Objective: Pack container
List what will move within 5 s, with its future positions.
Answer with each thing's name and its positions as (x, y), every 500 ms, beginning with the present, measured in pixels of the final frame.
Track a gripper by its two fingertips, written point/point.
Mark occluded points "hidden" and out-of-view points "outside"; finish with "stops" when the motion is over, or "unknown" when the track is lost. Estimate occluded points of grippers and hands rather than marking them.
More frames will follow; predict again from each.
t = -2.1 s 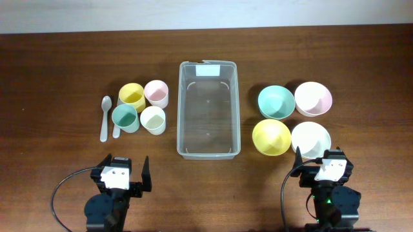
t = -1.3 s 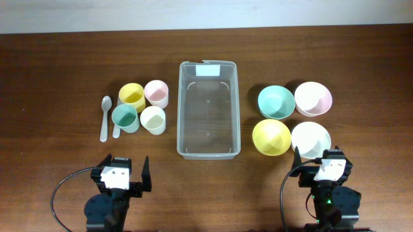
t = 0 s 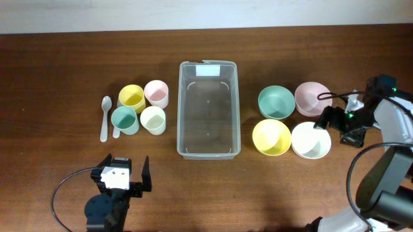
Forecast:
white bowl: (310, 140) (308, 139) (308, 139) (308, 138) (307, 137) (296, 126) (236, 96) (205, 87) (206, 94) stops
robot's right gripper: (314, 127)/(338, 140) (310, 141)/(319, 147) (343, 126)/(343, 127) (324, 135)/(335, 147) (313, 143)/(316, 146) (317, 138)/(317, 138) (245, 88)/(245, 88) (216, 85)/(216, 85) (213, 78)/(220, 78) (309, 64)/(326, 71) (319, 108)/(334, 117)

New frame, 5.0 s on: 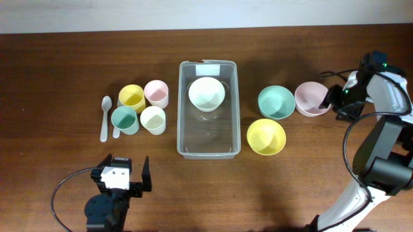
pink bowl: (313, 99) (309, 103) (329, 80) (221, 74) (210, 81) (206, 93) stops
teal bowl: (276, 102) (270, 103) (263, 102) (263, 102) (263, 102) (263, 102) (263, 102) (263, 102) (261, 102) (265, 97) (240, 95)
robot's right gripper: (319, 108)/(334, 117) (318, 114)/(318, 114) (332, 88)/(332, 88) (232, 76)/(233, 76) (222, 75)/(223, 75) (233, 74)/(243, 75) (293, 84)/(305, 89) (275, 103)/(284, 106) (270, 100)/(273, 101) (279, 98)/(279, 98) (232, 67)/(232, 67)

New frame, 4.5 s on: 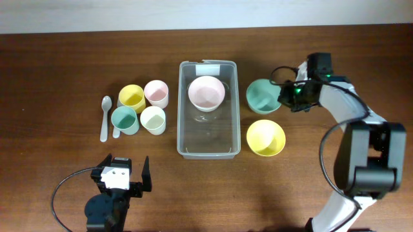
teal bowl: (265, 97) (240, 95) (216, 92) (206, 92) stops
yellow bowl: (266, 137) (266, 137) (266, 137) (266, 137) (266, 137) (266, 137) (264, 126) (255, 84) (211, 89) (209, 89) (208, 90)
robot's right gripper: (279, 98)/(279, 98) (232, 67)/(232, 67) (218, 84)/(223, 84) (254, 76)/(268, 78) (287, 119)/(304, 124) (275, 143)/(284, 146) (281, 143)/(281, 143) (268, 79)/(268, 79) (221, 92)/(221, 92) (216, 86)/(218, 86) (218, 78)/(218, 78)

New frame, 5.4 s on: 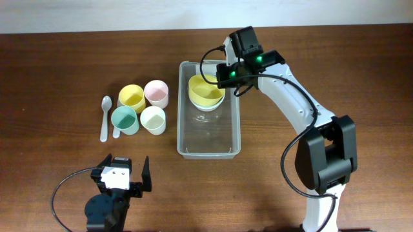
robot's left gripper: (112, 155)/(146, 157) (112, 155)/(146, 157) (112, 155)/(146, 157) (112, 155)/(146, 157) (112, 155)/(146, 157) (111, 155)/(145, 157) (107, 150)/(142, 152) (94, 121)/(133, 123) (90, 66)/(122, 68) (88, 77)/(118, 72) (94, 90)/(121, 85)
robot's right gripper: (219, 79)/(219, 79) (197, 94)/(203, 92) (198, 100)/(200, 99) (200, 104)/(208, 100) (228, 74)/(246, 71) (334, 54)/(363, 70) (349, 56)/(379, 77) stops

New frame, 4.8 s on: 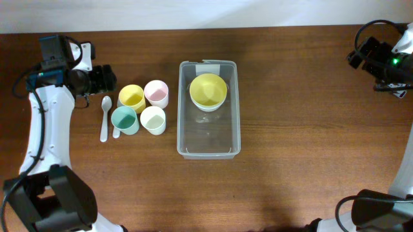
yellow cup: (132, 98) (132, 97) (131, 97) (133, 89) (136, 77) (155, 80) (198, 105) (218, 117) stops
pink cup: (157, 94) (157, 94) (157, 94) (157, 94) (157, 94) (157, 94) (157, 94) (157, 94) (157, 94) (166, 95) (189, 96)
robot's left gripper: (91, 82)/(114, 78) (105, 97)/(131, 92) (111, 92)/(125, 89) (119, 91)/(122, 91) (114, 72)/(114, 72) (164, 83)/(165, 83) (210, 108)/(210, 108) (202, 97)/(211, 101) (120, 71)/(140, 72) (145, 93)/(151, 93) (144, 80)/(144, 80)

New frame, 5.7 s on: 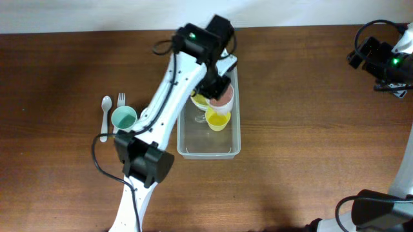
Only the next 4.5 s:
pink cup: (221, 99) (216, 116) stops
teal cup: (125, 120) (125, 120) (125, 120) (125, 119) (123, 116) (121, 112) (143, 105) (201, 92) (208, 106) (215, 113)
robot's left gripper: (213, 95)/(214, 95) (206, 104)/(211, 107) (170, 77)/(180, 81) (101, 113)/(116, 110) (113, 125)/(123, 121) (117, 119)/(117, 119) (106, 77)/(106, 77) (190, 89)/(190, 89) (199, 101)/(199, 101) (154, 72)/(188, 78)

